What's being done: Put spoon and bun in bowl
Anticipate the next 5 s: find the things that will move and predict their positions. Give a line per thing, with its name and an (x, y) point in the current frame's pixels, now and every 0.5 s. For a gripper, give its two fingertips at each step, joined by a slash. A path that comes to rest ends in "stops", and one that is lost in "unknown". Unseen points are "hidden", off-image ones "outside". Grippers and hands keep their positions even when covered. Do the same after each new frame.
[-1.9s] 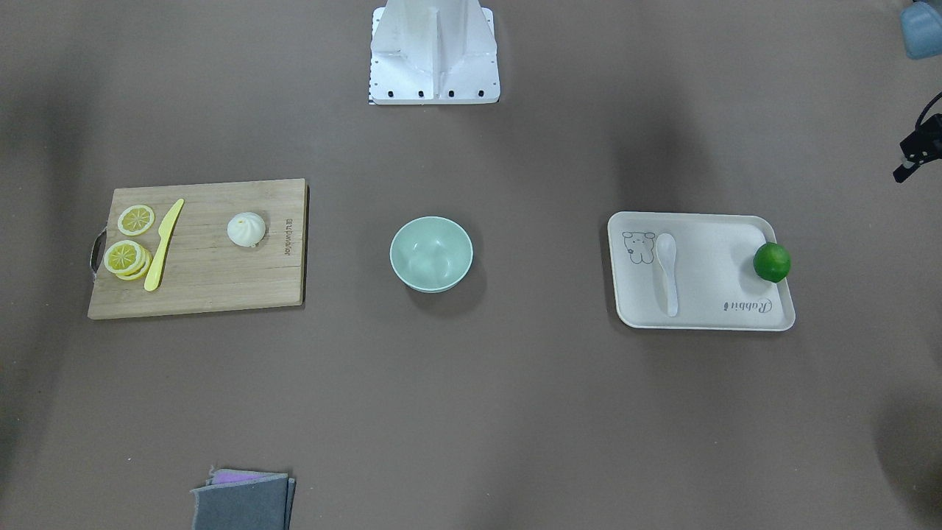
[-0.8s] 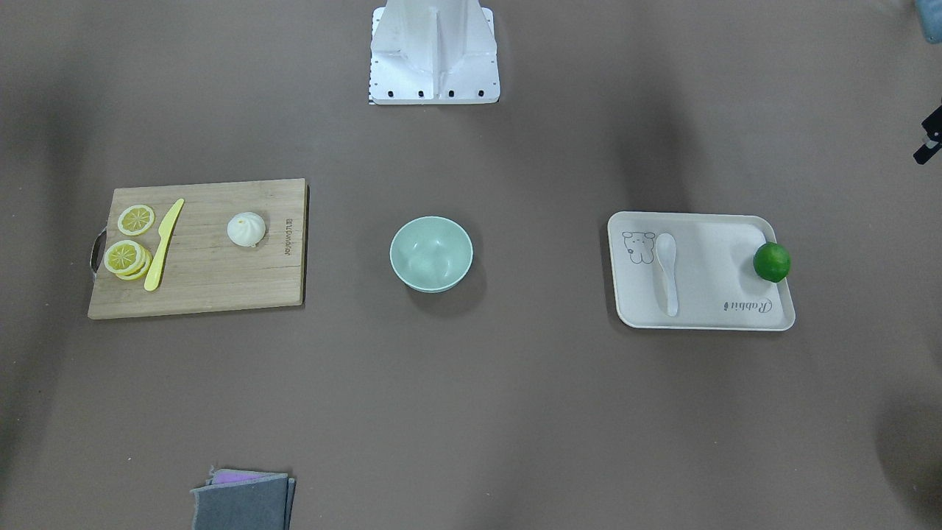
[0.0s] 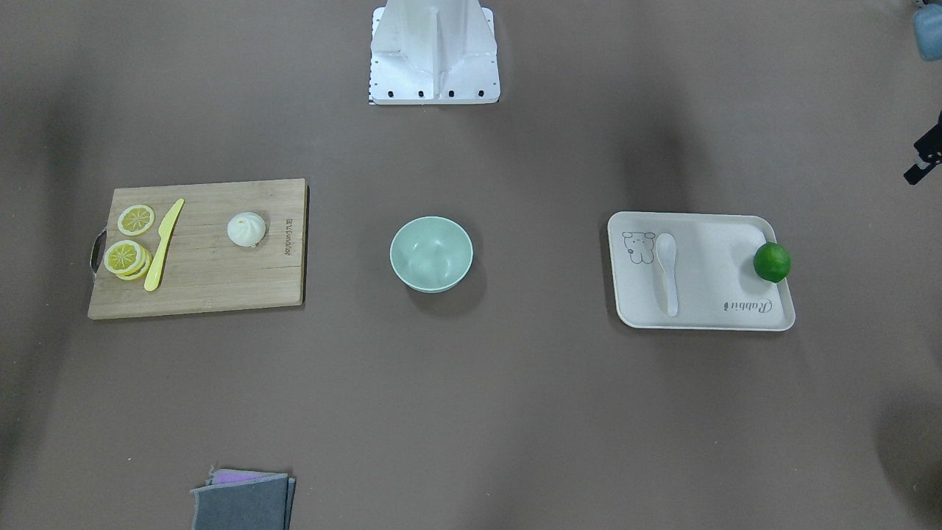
white ceramic spoon: (667, 269) (667, 269) (667, 269) (667, 269) (667, 269) (666, 269) (664, 269) (638, 262) (594, 250) (504, 246) (449, 250)
robot's left gripper: outside/(911, 180) (878, 219)/(826, 213) (771, 243)/(719, 239) (704, 250)/(658, 246) (691, 263)/(649, 256) (684, 278)/(646, 270) (675, 283)/(655, 279) (663, 275)/(654, 273) (592, 259)/(582, 258) (484, 240)/(474, 240) (447, 268)/(437, 268)
robot's right gripper: outside outside (97, 169)/(28, 184) (192, 174)/(129, 187) (212, 169)/(151, 184) (215, 168)/(155, 183) (216, 168)/(155, 183) (217, 173)/(157, 186) (244, 182)/(186, 194) (256, 206)/(201, 219) (257, 215)/(204, 227)

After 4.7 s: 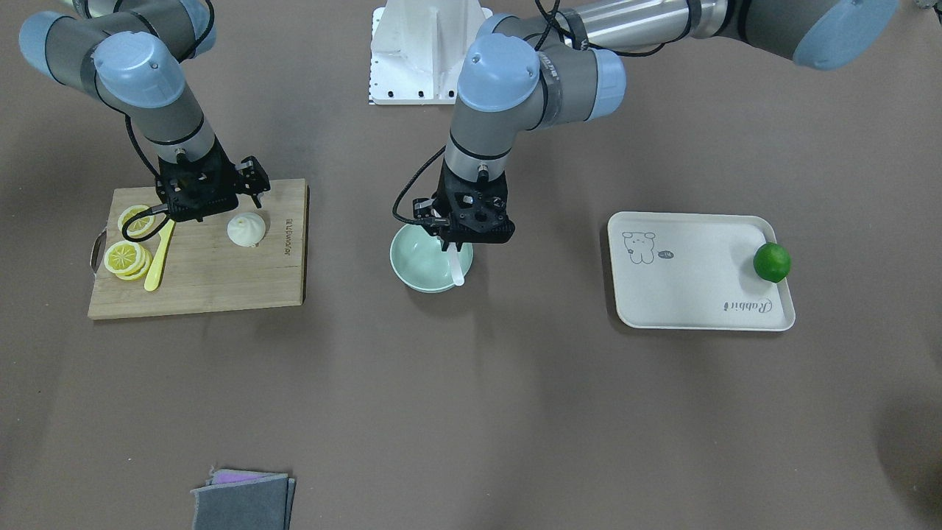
white ceramic spoon: (452, 246) (447, 254) (442, 261) (437, 269) (437, 269) (437, 269) (435, 271) stops
white steamed bun: (246, 228) (246, 230) (246, 232) (246, 234) (318, 228) (396, 221) (424, 229) (433, 242) (440, 252) stops
robot's left gripper: (458, 249)/(448, 249) (447, 275)/(437, 275) (462, 274)/(422, 274) (484, 276)/(428, 275) (614, 267)/(557, 258) (743, 257)/(687, 245) (751, 257)/(695, 246) (757, 258)/(701, 248) (863, 261)/(800, 247) outside/(931, 206) outside
robot's right gripper: (255, 211)/(201, 224) (258, 216)/(207, 228) (259, 224)/(220, 233) (251, 234)/(234, 238) (293, 229)/(280, 232) (414, 217)/(407, 219) (450, 220)/(427, 224) (417, 218)/(362, 224) (244, 252)/(183, 259) (9, 252)/outside outside

